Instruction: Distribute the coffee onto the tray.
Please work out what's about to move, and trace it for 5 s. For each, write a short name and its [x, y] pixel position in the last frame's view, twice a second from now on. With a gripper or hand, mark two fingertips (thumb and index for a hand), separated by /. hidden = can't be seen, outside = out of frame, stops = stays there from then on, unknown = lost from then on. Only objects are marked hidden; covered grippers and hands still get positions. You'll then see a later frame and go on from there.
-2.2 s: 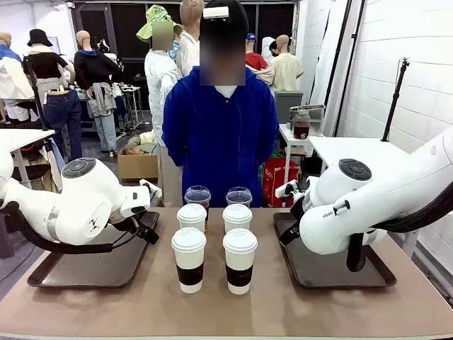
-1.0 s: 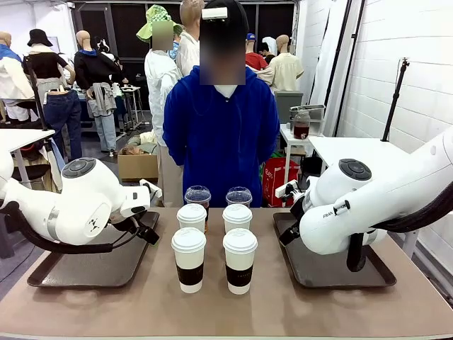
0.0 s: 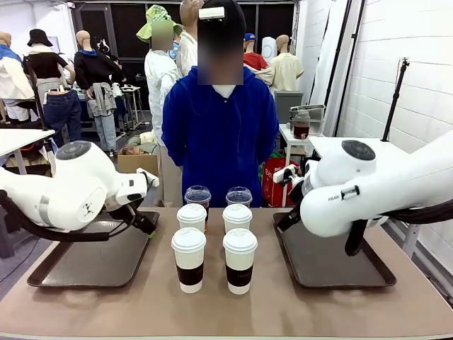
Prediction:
white paper cup with black sleeve: [189, 260] [189, 260] [189, 260] [189, 260] [189, 260] [189, 260] [189, 260] [189, 260] [189, 260] [187, 259] [170, 243]
hand on the left: outside outside outside outside outside outside outside [174, 188]/[168, 194] [186, 202]/[175, 208] [204, 229]/[185, 238] [186, 214]/[167, 219]
robot's left gripper: [157, 236]/[137, 224] [151, 214]/[131, 200] [149, 208]/[129, 193] [146, 194]/[130, 179] [144, 179]/[131, 167] stops
robot's right gripper: [300, 216]/[280, 229] [308, 194]/[289, 208] [308, 189]/[290, 204] [310, 178]/[295, 192] [305, 176]/[296, 188] stops

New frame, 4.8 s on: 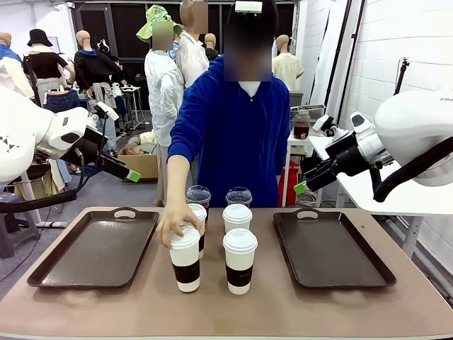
white paper cup with black sleeve: [185, 258] [148, 220] [114, 215] [81, 218] [79, 222] stops
hand on the left: [201, 228]/[182, 236] [164, 194]/[145, 194] [129, 193]/[109, 190] [95, 200]/[74, 195] [92, 205]/[74, 198] [113, 194]/[91, 190] [136, 182]/[122, 175] [198, 191]/[189, 198] [185, 205]/[180, 212] [181, 208]/[175, 215] [181, 208]/[176, 215]
hand on the right: outside outside outside [280, 198]/[281, 208] [283, 198]/[283, 208] [284, 199]/[285, 208] [283, 200]/[284, 209] [277, 200]/[278, 209] [267, 203]/[272, 211] [261, 177]/[265, 187] [244, 173]/[254, 186]
robot's right gripper: [305, 178]/[295, 189] [305, 178]/[295, 189] [310, 169]/[300, 180] [311, 158]/[305, 168] [305, 163]/[304, 173] [303, 174]/[304, 184] [302, 175]/[303, 184] [297, 175]/[299, 185] [289, 186]/[293, 196] [283, 196]/[288, 205] [277, 196]/[281, 203]

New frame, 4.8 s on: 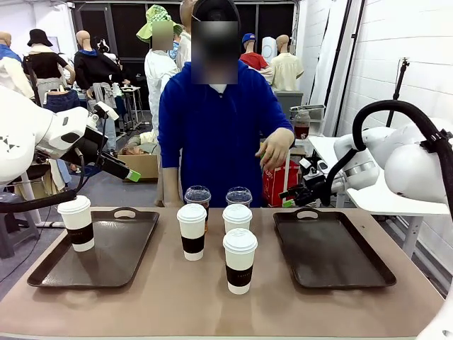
white paper cup with black sleeve: [237, 232] [237, 232] [237, 232] [240, 220] [246, 200] [228, 147] [216, 145] [198, 163] [159, 178] [119, 184] [101, 199]
hand on the left: [180, 208]/[173, 215] [184, 207]/[179, 214] [187, 207]/[182, 214] [193, 194]/[189, 201] [200, 174]/[199, 181] [216, 125]/[211, 137] [215, 119]/[213, 136] [203, 142]/[195, 155] [166, 159]/[153, 166] [131, 167]/[115, 167] [114, 185]/[96, 179]
hand on the right: [256, 155]/[261, 166] [226, 200]/[242, 215] [225, 203]/[241, 220] [228, 192]/[243, 208] [233, 171]/[248, 185] [225, 119]/[228, 127] [222, 118]/[215, 130] [227, 154]/[225, 166] [247, 201]/[250, 210] [259, 204]/[262, 212] [257, 204]/[260, 212]
robot's right gripper: [280, 198]/[284, 205] [270, 194]/[274, 202] [253, 199]/[258, 207] [263, 196]/[267, 203] [278, 199]/[283, 206] [283, 202]/[288, 210] [284, 203]/[289, 210] [284, 203]/[289, 210] [282, 202]/[286, 209] [268, 198]/[271, 206] [260, 204]/[263, 214]

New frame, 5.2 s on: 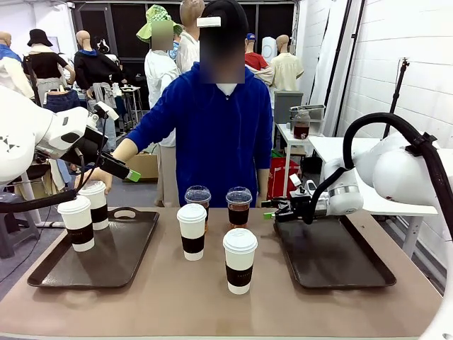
clear plastic cup of iced coffee: [239, 211] [239, 211] [239, 211] [239, 211] [238, 211] [237, 211] [236, 211] [236, 211] [238, 208] [259, 193] [287, 202]
hand on the left: [107, 192]/[88, 184] [154, 199]/[144, 201] [188, 204]/[183, 211] [197, 203]/[192, 212] [198, 203]/[193, 212] [198, 203]/[193, 212] [191, 200]/[185, 209] [167, 190]/[160, 198] [156, 176]/[145, 186] [211, 195]/[192, 210] [252, 229]/[244, 246]
hand on the right: [257, 204]/[260, 212] [260, 204]/[264, 212] [268, 205]/[272, 212] [277, 205]/[281, 213] [279, 206]/[283, 213] [279, 206]/[283, 214] [277, 205]/[280, 213] [274, 205]/[277, 213] [271, 204]/[274, 212] [268, 202]/[271, 211] [268, 200]/[270, 209]
robot's right gripper: [261, 206]/[263, 216] [261, 205]/[263, 216] [253, 209]/[255, 219] [247, 209]/[250, 219] [242, 208]/[244, 218] [237, 209]/[240, 219] [232, 211]/[234, 221] [230, 211]/[232, 219] [232, 209]/[234, 216] [252, 191]/[255, 197] [279, 204]/[286, 211]

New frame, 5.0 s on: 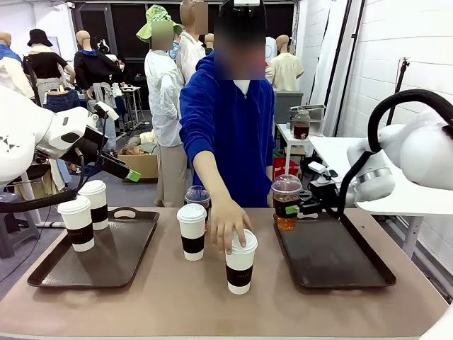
white paper cup with black sleeve: [240, 261] [242, 250] [221, 170] [160, 160] [106, 188] [75, 219] [62, 238] [57, 245] stops
clear plastic cup of iced coffee: [287, 202] [301, 215] [304, 219] [309, 226] [312, 235] [313, 239] stops
hand on the left: [252, 229]/[244, 246] [251, 217]/[247, 230] [222, 138]/[214, 151] [170, 132]/[153, 139] [122, 166]/[99, 163] [95, 199]/[69, 193] [81, 218]/[55, 212] [76, 225]/[51, 223] [104, 206]/[85, 208] [168, 185]/[156, 186] [197, 193]/[186, 197]
hand on the right: [268, 200]/[270, 209] [268, 200]/[271, 209] [269, 202]/[272, 211] [270, 205]/[274, 213] [270, 205]/[274, 213] [269, 203]/[273, 212] [269, 203]/[273, 211] [269, 203]/[273, 211] [272, 203]/[275, 211] [277, 204]/[280, 212] [280, 204]/[283, 212]
robot's right gripper: [279, 204]/[286, 211] [294, 218]/[301, 226] [294, 219]/[301, 228] [298, 224]/[305, 233] [303, 234]/[310, 245] [303, 238]/[310, 249] [303, 242]/[310, 253] [304, 241]/[313, 255] [306, 242]/[315, 256] [318, 242]/[327, 256] [332, 244]/[339, 257]

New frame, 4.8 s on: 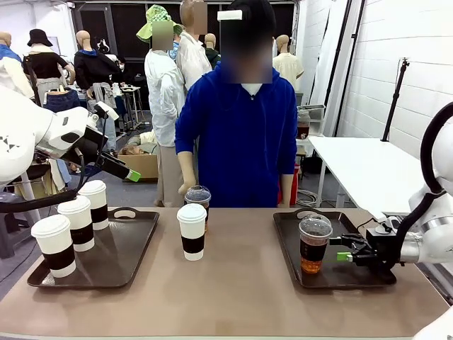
white paper cup with black sleeve: [192, 232] [192, 232] [192, 232] [192, 232] [192, 232] [192, 232] [192, 232] [192, 232] [180, 225] [152, 209] [118, 212]
hand on the left: [194, 193]/[181, 194] [201, 194]/[193, 201] [201, 194]/[195, 202] [197, 196]/[191, 203] [174, 197]/[169, 206] [160, 188]/[154, 193] [174, 199]/[163, 206] [200, 207]/[182, 218] [195, 198]/[175, 211] [169, 179]/[146, 186] [136, 187]/[112, 189]
hand on the right: [280, 205]/[284, 212] [280, 204]/[282, 212] [277, 204]/[280, 212] [274, 203]/[278, 211] [271, 203]/[274, 211] stops
robot's right gripper: [328, 243]/[336, 256] [332, 244]/[339, 257] [332, 244]/[339, 257] [334, 228]/[339, 241] [320, 204]/[322, 215] [299, 196]/[302, 205] [292, 195]/[294, 204] [293, 195]/[295, 204] [284, 195]/[286, 204] [262, 193]/[263, 202] [244, 196]/[245, 205]

